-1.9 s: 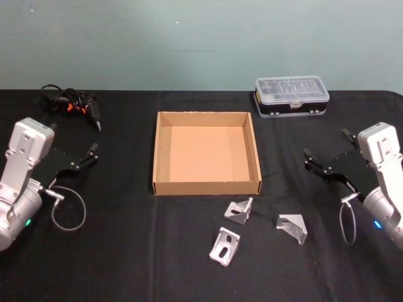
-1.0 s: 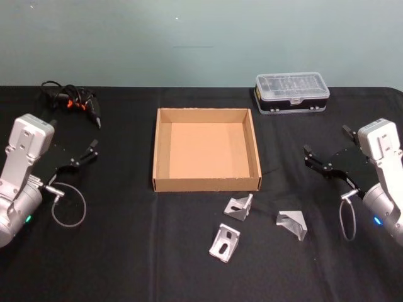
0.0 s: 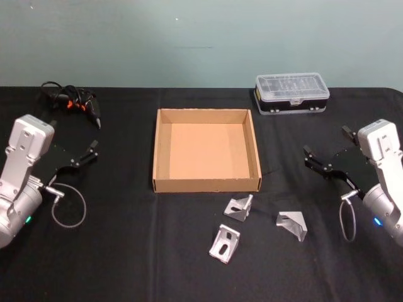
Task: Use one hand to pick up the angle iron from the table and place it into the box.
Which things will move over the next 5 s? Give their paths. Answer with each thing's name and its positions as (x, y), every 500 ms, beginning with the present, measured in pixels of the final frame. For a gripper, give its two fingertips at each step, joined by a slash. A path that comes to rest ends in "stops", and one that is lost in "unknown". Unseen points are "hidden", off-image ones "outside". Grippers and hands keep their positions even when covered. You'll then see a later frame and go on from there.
robot's right gripper: (308, 150)/(344, 131) (308, 150)/(344, 131) (308, 150)/(344, 131) (308, 150)/(344, 131) (308, 150)/(344, 131) (304, 145)/(340, 125) (309, 179)/(344, 154) (314, 231)/(344, 202) (295, 239)/(323, 210) (287, 237)/(315, 209) (284, 232)/(311, 205)

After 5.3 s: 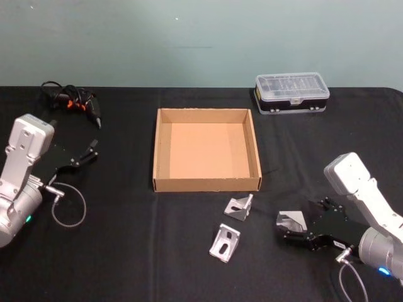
silver angle iron bracket: (292, 226) (292, 226) (293, 222) (290, 211) (278, 182) (254, 153) (232, 136) (224, 134) (220, 135) (220, 135) (219, 142)
robot's right gripper: (283, 231)/(311, 204) (288, 226)/(306, 209) (294, 222)/(302, 214) (292, 212)/(301, 203) (281, 180)/(290, 171) (255, 149)/(263, 141) (232, 130)/(240, 123) (220, 135)/(228, 128) (219, 136)/(227, 128) (220, 135)/(227, 128) (215, 140)/(231, 123)

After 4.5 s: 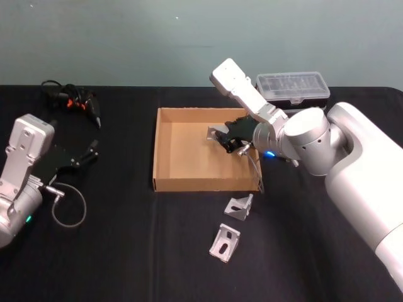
silver angle iron bracket: (220, 135) (219, 142) stops
robot's right gripper: (220, 135)/(227, 128) (215, 140)/(231, 123) (212, 144)/(236, 119) (221, 153)/(247, 127) (237, 185)/(265, 156) (243, 219)/(269, 188) (239, 221)/(266, 192) (236, 219)/(264, 191) (234, 217)/(261, 191) (228, 214)/(256, 189) (227, 215)/(254, 190)

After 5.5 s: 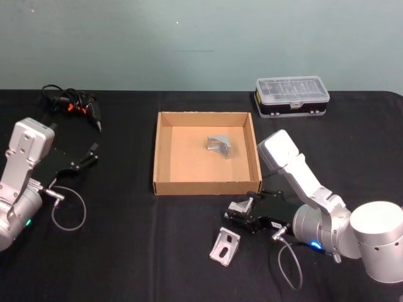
silver angle iron bracket: (239, 209) (238, 210) (229, 196) (212, 162) (208, 153) (207, 159) (207, 162) stops
robot's right gripper: (231, 211)/(250, 194) (234, 208)/(247, 197) (226, 194)/(239, 183) (206, 157)/(219, 146) (203, 152)/(215, 142) (201, 155)/(213, 145) (196, 159)/(219, 140) (194, 161)/(221, 139) (202, 163)/(230, 138) (218, 210)/(244, 180) (220, 251)/(244, 217)

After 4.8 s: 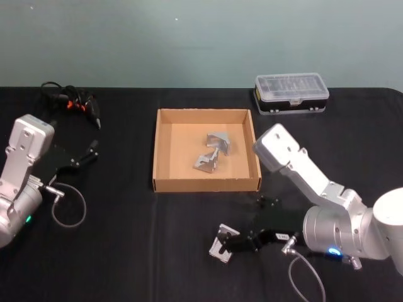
silver angle iron bracket: (225, 244) (225, 244) (225, 244) (225, 244) (225, 244) (223, 244) (219, 232) (205, 187) (196, 148) (192, 141) (191, 140)
robot's right gripper: (222, 239)/(248, 207) (215, 250)/(239, 218) (212, 248)/(236, 218) (212, 247)/(237, 218) (216, 242)/(232, 223) (223, 235)/(228, 229) (219, 228)/(223, 223) (206, 177)/(210, 173) (196, 140)/(201, 136) (193, 134)/(197, 130) (192, 134)/(198, 130)

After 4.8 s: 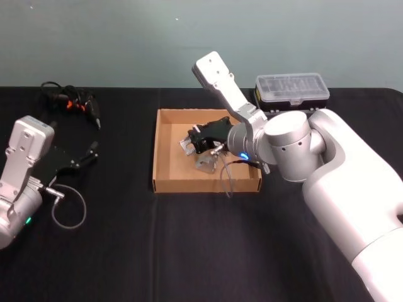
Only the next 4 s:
robot's right gripper: (193, 133)/(197, 130) (188, 137)/(200, 127) (182, 142)/(207, 123) (180, 140)/(208, 119) (192, 132)/(224, 109) (208, 134)/(244, 112) (219, 137)/(256, 117) stops

